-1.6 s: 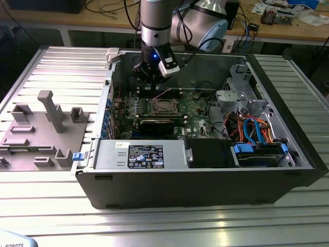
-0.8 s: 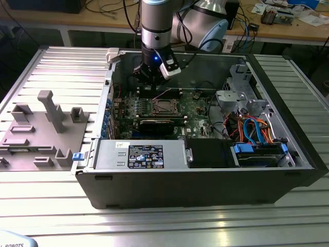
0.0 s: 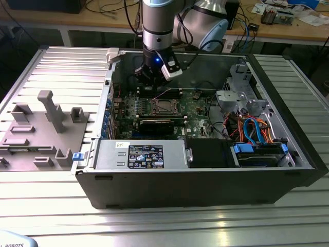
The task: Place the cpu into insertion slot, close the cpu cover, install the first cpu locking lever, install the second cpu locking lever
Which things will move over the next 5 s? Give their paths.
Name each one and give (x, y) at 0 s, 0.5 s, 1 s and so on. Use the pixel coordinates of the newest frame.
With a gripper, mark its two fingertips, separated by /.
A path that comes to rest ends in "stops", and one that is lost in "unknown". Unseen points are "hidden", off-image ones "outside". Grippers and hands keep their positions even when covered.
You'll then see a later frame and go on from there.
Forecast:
gripper: (155, 94)/(154, 94) (155, 94)/(155, 94) (155, 95)/(155, 95) (156, 96)/(156, 96) (158, 97)/(158, 97) (160, 97)/(160, 97) (162, 98)/(162, 98) (164, 98)/(164, 98) (166, 99)/(166, 99) stops

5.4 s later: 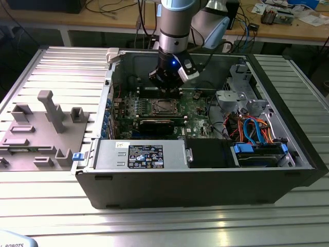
gripper: (167, 97)/(167, 97) (167, 101)/(167, 101) (167, 103)/(167, 103) (168, 103)/(167, 103) (168, 101)/(168, 101) (168, 101)/(168, 101) (168, 101)/(168, 101) (168, 104)/(168, 104) (169, 107)/(168, 107) stops

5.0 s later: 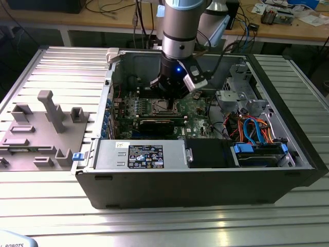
gripper: (170, 107)/(170, 107) (167, 108)/(167, 108) (162, 108)/(162, 108) (159, 110)/(159, 110) (156, 111)/(156, 111) (154, 112)/(154, 112) (152, 113)/(151, 113) stops

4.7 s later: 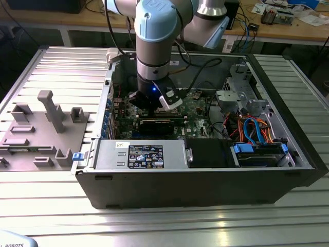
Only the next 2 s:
gripper: (151, 114)/(151, 114) (155, 114)/(154, 114) (159, 112)/(159, 112) (164, 110)/(164, 110) (165, 107)/(165, 107)

